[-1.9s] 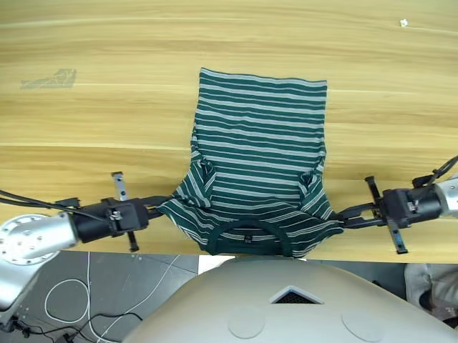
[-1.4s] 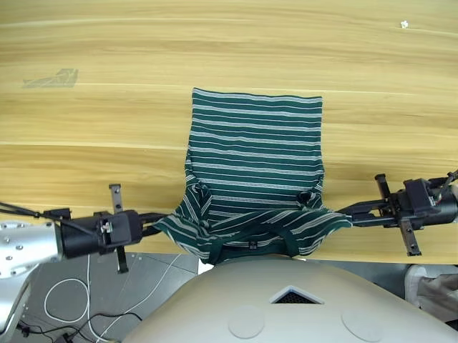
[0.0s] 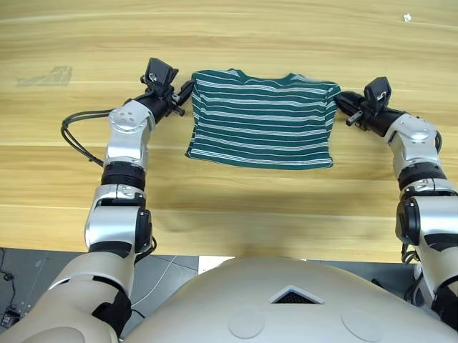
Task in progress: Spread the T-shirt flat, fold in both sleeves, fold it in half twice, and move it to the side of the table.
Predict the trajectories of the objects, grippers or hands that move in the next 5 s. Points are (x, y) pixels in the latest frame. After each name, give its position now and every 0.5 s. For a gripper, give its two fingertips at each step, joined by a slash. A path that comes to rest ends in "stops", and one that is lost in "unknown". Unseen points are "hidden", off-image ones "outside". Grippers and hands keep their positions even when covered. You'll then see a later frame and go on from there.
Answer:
green striped T-shirt: (262, 121) (262, 121) (266, 117) (356, 111) (296, 156) (290, 163) (290, 163) (293, 166) (296, 169) stops
left gripper: (193, 80)/(195, 82) (151, 71)/(186, 84) (80, 0)/(152, 0) (96, 0)/(168, 3) (117, 0)/(195, 3) (138, 18)/(198, 49) (210, 162)/(208, 193) (229, 177)/(224, 205) (247, 191)/(241, 216) (254, 198)/(249, 221) (251, 200)/(250, 219)
right gripper: (333, 99)/(336, 94) (333, 70)/(359, 51) (291, 99)/(308, 52) (383, 106)/(392, 64) (312, 183)/(301, 144) (299, 190)/(296, 146) (316, 209)/(322, 164) (319, 217)/(321, 174) (323, 225)/(320, 185) (333, 232)/(327, 190) (341, 236)/(335, 193)

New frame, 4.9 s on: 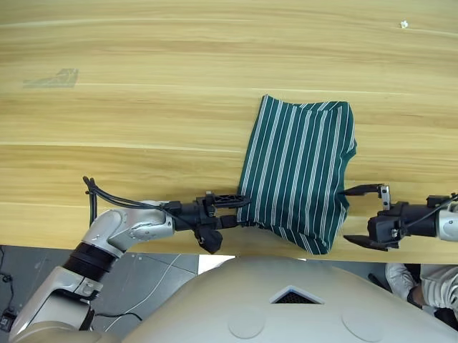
green striped T-shirt: (297, 171) (297, 169) (296, 168) (296, 167) (296, 167) (296, 167) (290, 173) (282, 182) (280, 179) (282, 160) (277, 147)
left gripper: (252, 200)/(250, 220) (249, 200)/(249, 214) (246, 201)/(247, 209) (245, 201)/(245, 205) (245, 202)/(245, 206) (245, 203)/(245, 206) (240, 218)/(241, 222) (235, 237)/(235, 241) (234, 219)/(234, 223) (236, 159)/(236, 164) (229, 125)/(231, 132)
right gripper: (343, 237)/(338, 193) (331, 235)/(326, 193) (320, 234)/(314, 193) (312, 233)/(306, 198) (310, 233)/(302, 208) (307, 233)/(298, 218) (312, 227)/(304, 218) (318, 221)/(311, 215) (327, 191)/(322, 193) (325, 137)/(321, 147) (309, 112)/(303, 121)

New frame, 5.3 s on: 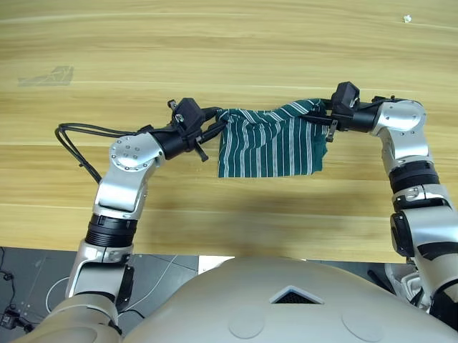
green striped T-shirt: (272, 141) (271, 139) (271, 139) (271, 139) (271, 139) (271, 139) (271, 139) (270, 139) (323, 126) (390, 110) (418, 103)
left gripper: (223, 109)/(229, 120) (207, 87)/(230, 105) (186, 63)/(216, 76) (177, 54)/(209, 63) (182, 57)/(215, 66) (184, 60)/(216, 67) (185, 60)/(216, 67) (186, 64)/(217, 71) (184, 70)/(215, 77) (181, 77)/(211, 82) (175, 80)/(207, 85)
right gripper: (306, 104)/(299, 116) (323, 74)/(309, 103) (316, 94)/(304, 119) (311, 108)/(302, 124) (306, 105)/(303, 108) (303, 111)/(300, 115) (312, 103)/(299, 119) (308, 106)/(296, 119) (359, 106)/(351, 115) (426, 104)/(420, 109) (427, 98)/(435, 99)

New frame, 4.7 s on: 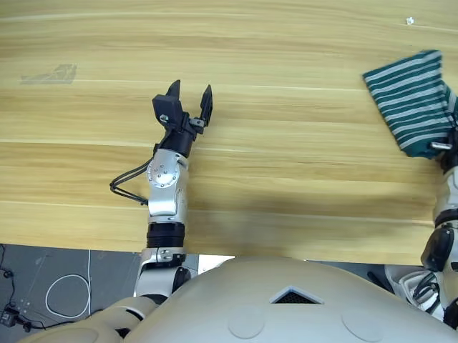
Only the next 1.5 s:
left gripper: (180, 79)/(210, 84) (171, 81)/(205, 85) (163, 83)/(200, 86) (157, 84)/(196, 86)
right gripper: (452, 104)/(448, 107) (410, 94)/(426, 94) (367, 84)/(405, 80) (333, 76)/(387, 69)

